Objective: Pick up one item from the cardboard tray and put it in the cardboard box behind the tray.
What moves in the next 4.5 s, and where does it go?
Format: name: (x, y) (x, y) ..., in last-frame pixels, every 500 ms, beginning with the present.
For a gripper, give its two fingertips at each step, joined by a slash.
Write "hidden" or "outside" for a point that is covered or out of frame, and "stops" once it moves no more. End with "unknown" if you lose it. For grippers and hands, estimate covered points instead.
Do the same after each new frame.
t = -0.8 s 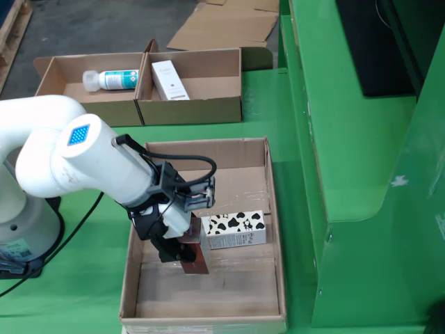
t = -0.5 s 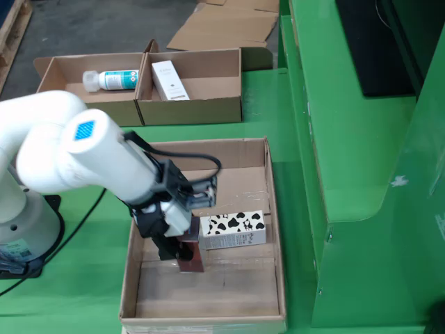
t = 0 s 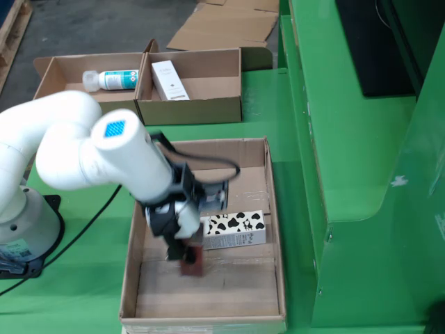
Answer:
dark red carton: (191, 249) (217, 209) (227, 163) (204, 123) (180, 105) (159, 105) (138, 104) (121, 118) (106, 120) (93, 109)
robot's right gripper: (196, 242)/(193, 268) (232, 213)/(228, 242) (235, 159)/(231, 190) (209, 104)/(214, 129) (180, 92)/(189, 112) (156, 83)/(166, 99) (137, 86)/(148, 100) (123, 103)/(133, 115) (108, 106)/(122, 114) (92, 95)/(109, 98)

